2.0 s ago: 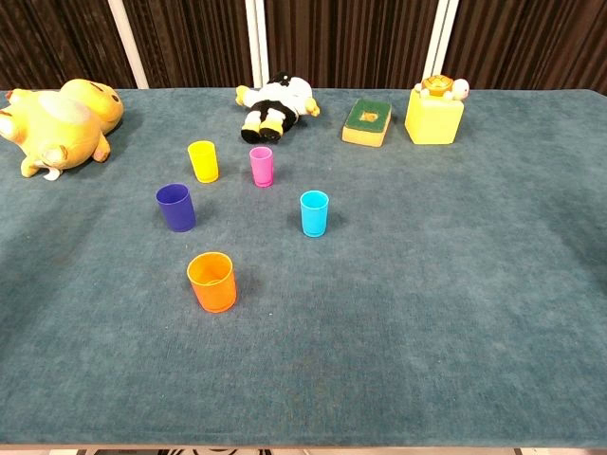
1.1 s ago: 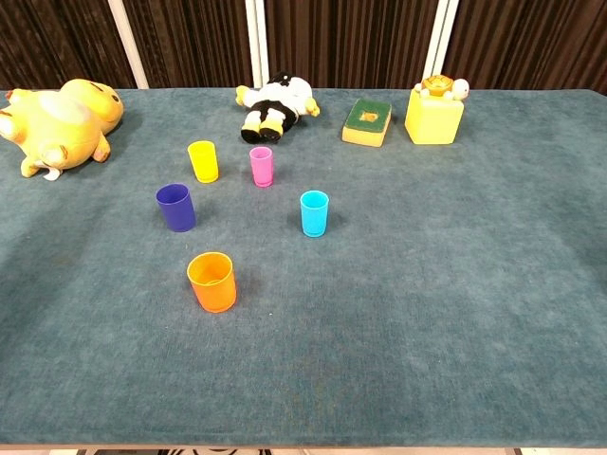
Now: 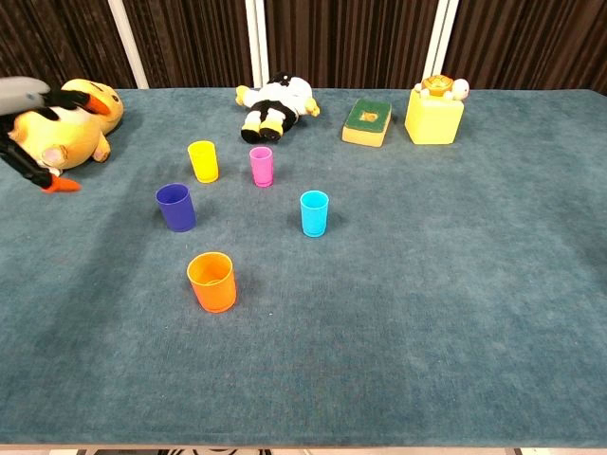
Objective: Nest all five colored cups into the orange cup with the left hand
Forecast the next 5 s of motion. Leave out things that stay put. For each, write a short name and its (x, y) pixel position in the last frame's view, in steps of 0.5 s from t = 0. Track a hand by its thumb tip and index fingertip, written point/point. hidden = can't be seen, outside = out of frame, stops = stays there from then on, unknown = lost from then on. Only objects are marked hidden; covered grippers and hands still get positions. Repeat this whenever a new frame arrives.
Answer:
dark blue cup: (176, 208) (176, 208) (176, 208) (176, 207) (175, 200) (193, 185) (194, 233) (202, 253) (213, 280) stops
robot hand with orange fingertips: (78, 187)/(108, 112) (132, 223)/(162, 170) (156, 218)/(180, 176) (170, 215)/(188, 187) (175, 207)/(192, 185) (191, 194)/(214, 168) (187, 245)/(219, 218) (192, 263)/(232, 225) (184, 264)/(251, 179) (167, 189)/(215, 104) (165, 144)/(195, 71)

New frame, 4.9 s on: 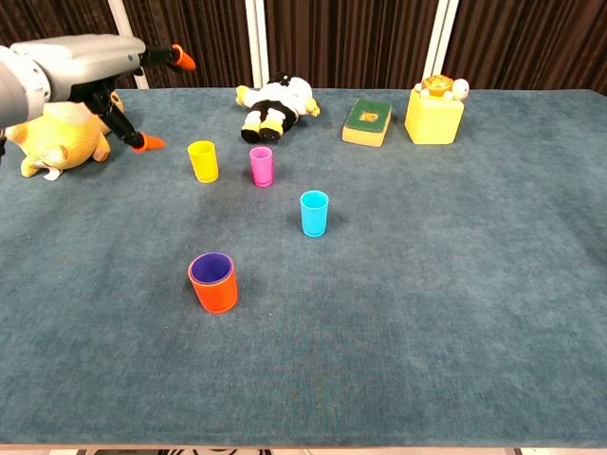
yellow cup: (203, 161) (203, 161) (203, 161) (203, 161) (201, 162) (199, 162) (198, 163) (219, 151) (245, 157) (207, 219) (194, 248)
robot hand with orange fingertips: (161, 144)/(193, 68) (179, 144)/(200, 81) (195, 167)/(210, 124) (207, 176)/(218, 148) (207, 172)/(215, 150) (201, 171)/(210, 147) (194, 172)/(204, 147) (213, 159)/(223, 133) (234, 164)/(255, 135) (192, 226)/(224, 198) (178, 256)/(211, 230)

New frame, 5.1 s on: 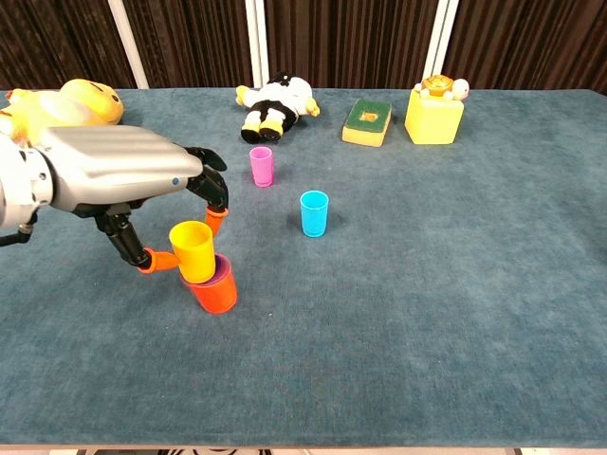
yellow cup: (193, 251) (207, 255) (199, 280) stops
light blue cup: (314, 213) (314, 213) (314, 213) (314, 213) (314, 213) (314, 213) (313, 214) (312, 210) (275, 202) (179, 195) (155, 215)
robot hand with orange fingertips: (177, 260)/(211, 234) (189, 264)/(226, 237) (165, 264)/(242, 191) (229, 204)/(282, 126) (281, 194)/(323, 123) (304, 213)/(336, 164) (307, 220)/(327, 191) (309, 216)/(323, 193) (270, 207)/(287, 184) (168, 200)/(194, 176) (140, 220)/(171, 197)

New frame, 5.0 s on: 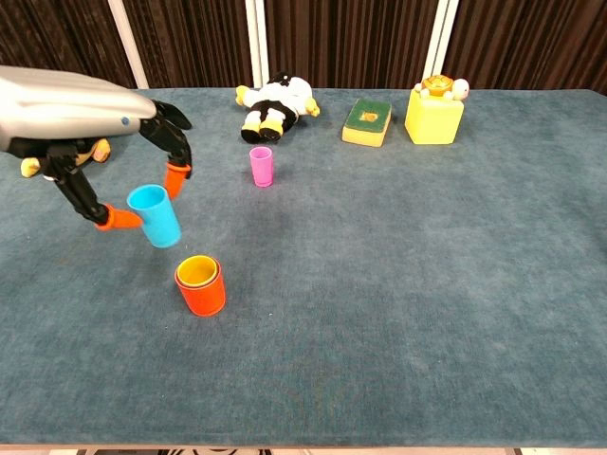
light blue cup: (155, 215) (181, 245) (198, 279) stops
robot hand with orange fingertips: (140, 220)/(171, 197) (167, 250)/(197, 227) (173, 259)/(235, 213) (178, 209)/(241, 138) (194, 148)/(228, 84) (228, 166)/(247, 117) (242, 171)/(252, 141) (252, 176)/(260, 150) (256, 178)/(265, 150) (263, 178)/(270, 155) (270, 170)/(277, 150)

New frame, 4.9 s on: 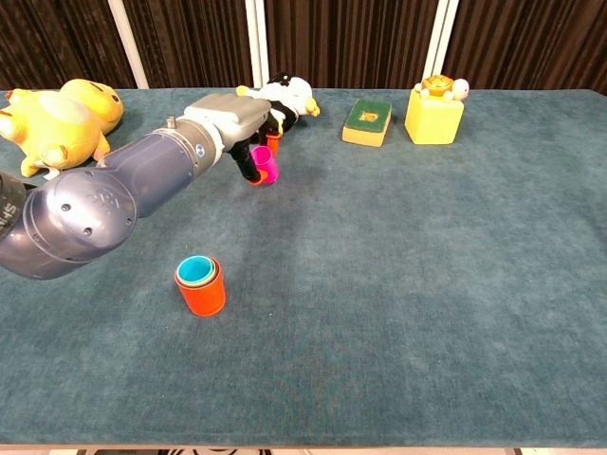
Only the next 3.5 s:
pink cup: (265, 164) (288, 144) (155, 185) (159, 219) (185, 247) (187, 255) (194, 271) (197, 278)
robot hand with orange fingertips: (266, 174)/(272, 155) (288, 154)/(299, 134) (145, 196)/(175, 177) (151, 231)/(178, 213) (176, 261)/(203, 243) (177, 268)/(205, 250) (127, 203)/(180, 129) outside

